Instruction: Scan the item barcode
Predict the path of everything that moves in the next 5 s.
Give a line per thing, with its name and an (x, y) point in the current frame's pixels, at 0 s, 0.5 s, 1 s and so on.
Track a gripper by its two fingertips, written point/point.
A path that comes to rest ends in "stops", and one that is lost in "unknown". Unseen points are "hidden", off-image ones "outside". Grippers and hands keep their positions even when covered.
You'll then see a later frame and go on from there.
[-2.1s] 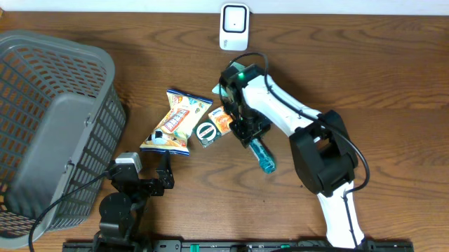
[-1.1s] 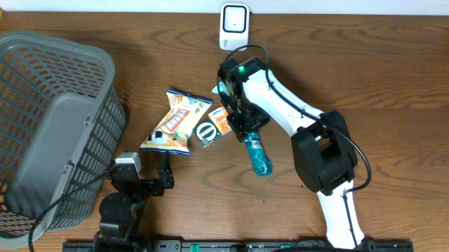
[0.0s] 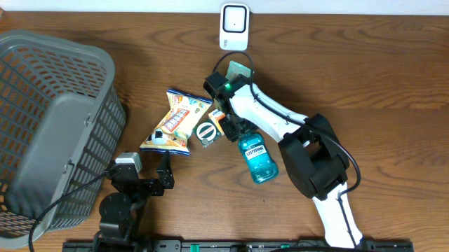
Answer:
blue mouthwash bottle: (256, 155) (259, 154) (257, 153) (256, 153) (255, 152) (257, 147) (259, 143) (260, 147) (259, 147) (241, 124) (226, 112)
robot's right gripper: (238, 137)/(250, 131) (241, 132)/(245, 130) (238, 112)/(239, 111) (240, 143)/(265, 119) (245, 169)/(263, 142) (261, 151)/(266, 144) (261, 147)/(267, 141) (258, 158)/(270, 147) (265, 167)/(270, 162) (242, 137)/(247, 132) (216, 118)/(217, 111)

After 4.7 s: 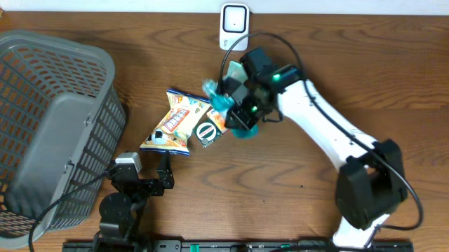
blue mouthwash bottle: (230, 111) (223, 114) (222, 127) (220, 126) stops
robot's right gripper: (227, 123)/(231, 118) (216, 126)/(216, 119) (221, 141)/(221, 134) (213, 135)/(213, 128) (213, 145)/(214, 124) (221, 137)/(223, 110) (260, 115)/(255, 84) (282, 117)/(277, 66) (260, 48)/outside (219, 113)/(227, 76) (219, 131)/(219, 98)

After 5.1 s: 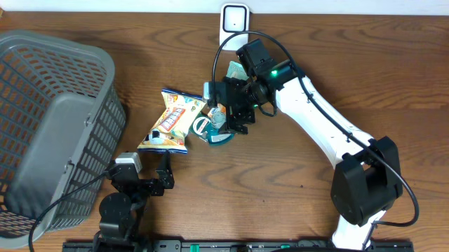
blue mouthwash bottle: (220, 130) (212, 131) (209, 128) (225, 116) (240, 105) (247, 101) (249, 99) (249, 99) (249, 99) (245, 98) (243, 100)
small orange box: (222, 115) hidden hidden (222, 109) (223, 106) (225, 102) (226, 101) (226, 101) (226, 101) (224, 100) (221, 98)
robot's right gripper: (219, 132)/(218, 99) (211, 138)/(210, 119) (210, 130)/(209, 124) (224, 124)/(224, 117) (255, 99)/(257, 93) (250, 109)/(257, 93) (255, 108)/(270, 76) (252, 96)/(268, 61) (237, 95)/(251, 71) (233, 98)/(241, 84) (237, 93)/(242, 86)

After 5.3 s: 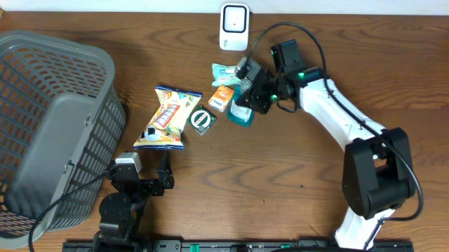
blue mouthwash bottle: (243, 104) (251, 126) (256, 139) hidden hidden hidden (248, 13) hidden hidden (445, 125) (445, 125)
robot's right gripper: (238, 101)/(243, 95) (253, 123)/(255, 119) (258, 125)/(260, 118) (234, 78)/(240, 70) (244, 50)/(252, 43) (237, 4)/outside (235, 8)/(240, 2) (320, 21)/(327, 14) (426, 81)/(437, 79) (434, 107)/outside (362, 65)/(394, 76)

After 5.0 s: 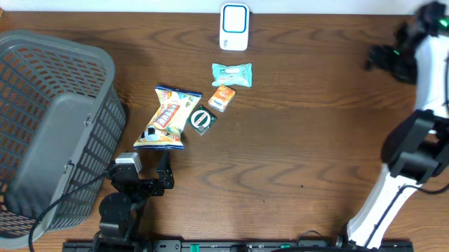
small orange box: (222, 98) (222, 98) (221, 99) (221, 103) (233, 110) (244, 126) (244, 160) (248, 180) (244, 166) (239, 137) hidden
robot's right gripper: (362, 65)/(394, 76) (239, 72)/(259, 77) (222, 91)/(238, 97) (226, 101)/(226, 101) (234, 111)/(234, 111) (246, 122)/(246, 122) (244, 163)/(244, 163) (250, 179)/(250, 179) (247, 172)/(247, 172) (238, 133)/(238, 133) (241, 69)/(241, 69)

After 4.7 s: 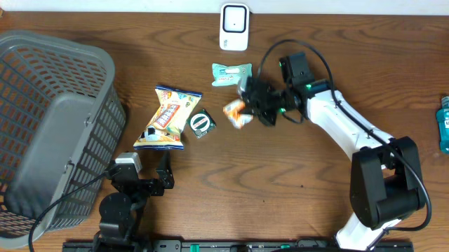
small orange box: (238, 113) hidden hidden hidden hidden hidden (422, 85) hidden (422, 83) stops
light teal wipes packet: (232, 74) (232, 74) (232, 74) (232, 74) (232, 74) (232, 74) (232, 74) (232, 74) (232, 74) (232, 74) (222, 69)
robot's right gripper: (239, 108)/(239, 108) (243, 47)/(243, 47) (238, 14)/(238, 14) (244, 12)/(244, 12) (329, 26)/(329, 26) (441, 69)/(441, 69) (410, 75)/(448, 79) (294, 42)/(317, 56) (227, 64)/(254, 78) (227, 60)/(249, 82) (227, 64)/(240, 81)

